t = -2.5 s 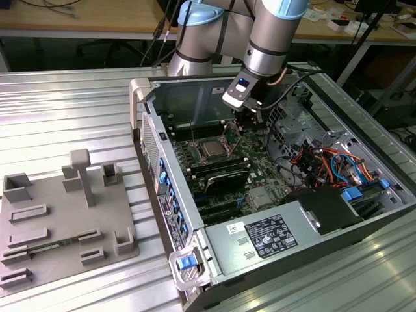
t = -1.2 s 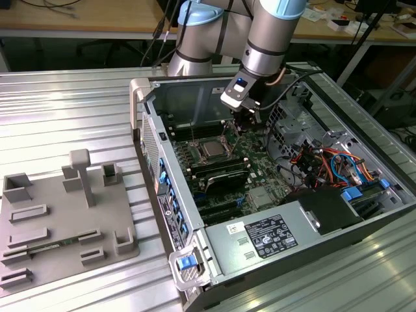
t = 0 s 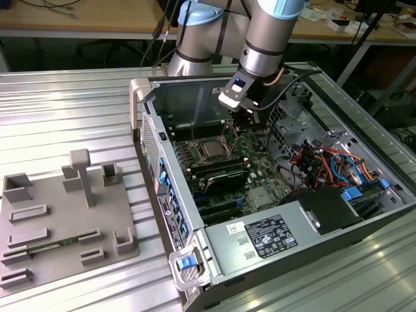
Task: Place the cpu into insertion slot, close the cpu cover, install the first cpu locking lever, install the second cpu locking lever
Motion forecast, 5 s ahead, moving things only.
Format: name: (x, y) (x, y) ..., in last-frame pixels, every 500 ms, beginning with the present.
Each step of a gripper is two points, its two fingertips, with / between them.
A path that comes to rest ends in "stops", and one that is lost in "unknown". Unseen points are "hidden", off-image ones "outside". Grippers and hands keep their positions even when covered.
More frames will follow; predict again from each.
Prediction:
metal cpu socket cover: (229, 135) (229, 135) (226, 137) (219, 143) (213, 148) stops
gripper: (236, 132)/(236, 132) (236, 132)/(236, 132) (235, 132)/(235, 132) (234, 133)/(234, 132) (233, 133)/(233, 132) (231, 133)/(230, 133) (227, 134)/(227, 134) (222, 135)/(222, 135) stops

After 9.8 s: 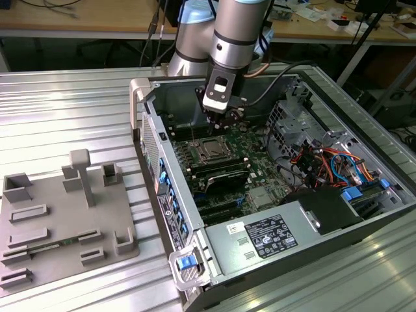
gripper: (215, 130)/(215, 130) (213, 131)/(213, 131) (211, 131)/(211, 131) (210, 131)/(210, 131) (208, 132)/(208, 131) (204, 132)/(204, 132) (200, 133)/(200, 133) (200, 133)/(200, 133) (197, 134)/(197, 134) (194, 134)/(194, 134) (194, 134)/(193, 134)

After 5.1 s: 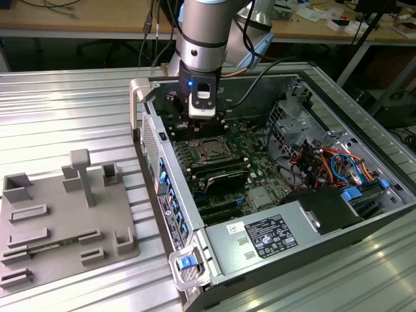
metal cpu locking lever: (192, 131) (192, 131) (192, 131) (192, 131) (192, 131) (192, 131) (193, 131) (193, 131) (195, 131) (198, 131) (204, 132)

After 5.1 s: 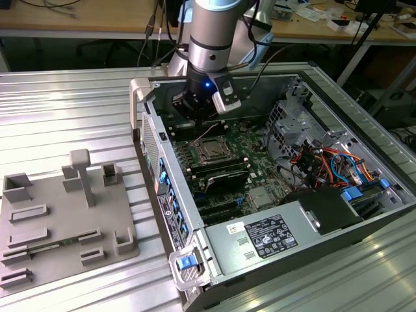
gripper: (199, 128)/(199, 128) (199, 128)/(199, 128) (201, 128)/(201, 128) (202, 128)/(202, 128) (202, 128)/(202, 128) (202, 128)/(202, 128) (203, 128)/(202, 128) (205, 128)/(204, 128) (206, 128)/(206, 128) (209, 127)/(209, 127) (213, 127)/(213, 127)

